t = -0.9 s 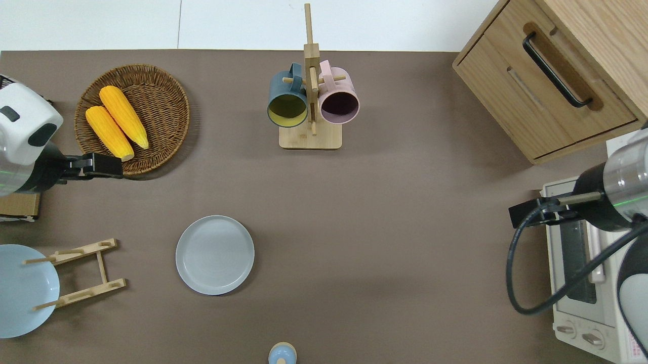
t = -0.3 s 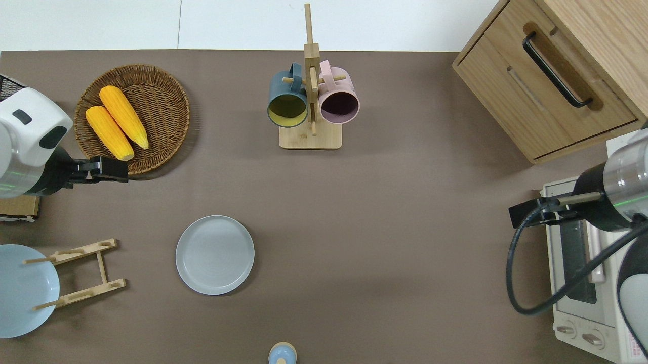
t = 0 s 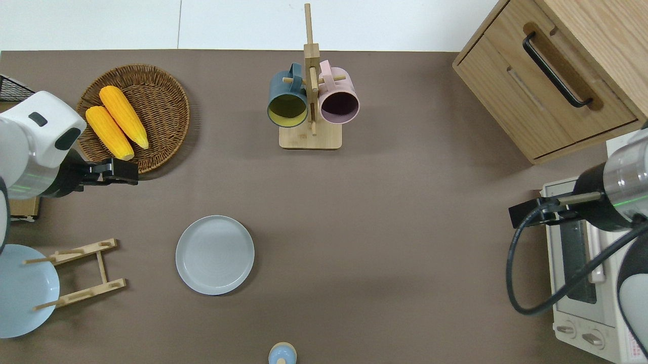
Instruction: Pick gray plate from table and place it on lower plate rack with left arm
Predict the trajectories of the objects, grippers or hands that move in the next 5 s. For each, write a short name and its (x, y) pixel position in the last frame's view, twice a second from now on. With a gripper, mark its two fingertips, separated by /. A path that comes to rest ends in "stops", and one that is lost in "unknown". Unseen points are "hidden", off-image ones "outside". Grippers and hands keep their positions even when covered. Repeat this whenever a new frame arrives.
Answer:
gray plate: (215, 255) (215, 255) (215, 255) (215, 255) (215, 255) (214, 255) (211, 251) (199, 236) (156, 241) (114, 246) (93, 255)
left gripper: (138, 168)/(138, 180) (160, 176)/(161, 188) (186, 205)/(185, 217) (190, 219)/(188, 231) (193, 233)/(190, 245) (194, 244)/(191, 255) (187, 243)/(185, 249) (172, 228)/(169, 234) (133, 227)/(131, 234) (95, 227)/(93, 233) (74, 237)/(73, 243)

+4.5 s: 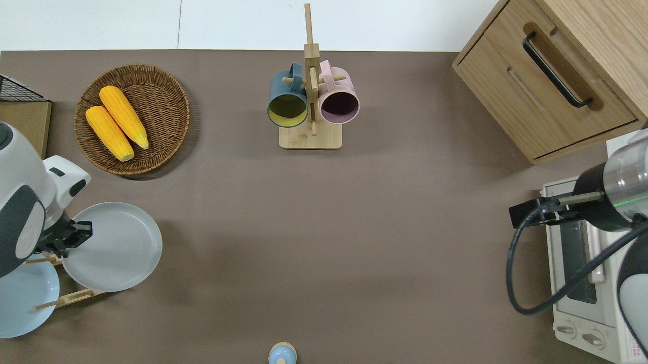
gray plate: (111, 247) (92, 256) (73, 265) (56, 274) (72, 272) stops
left gripper: (92, 226)/(90, 233) (73, 238)/(72, 244) (54, 250)/(54, 255) (37, 261)/(37, 265) (46, 265)/(39, 272) (96, 236)/(93, 247) (146, 207)/(147, 221) (177, 187)/(180, 202) (181, 177)/(182, 190) (167, 169)/(168, 181) (148, 161)/(150, 173)

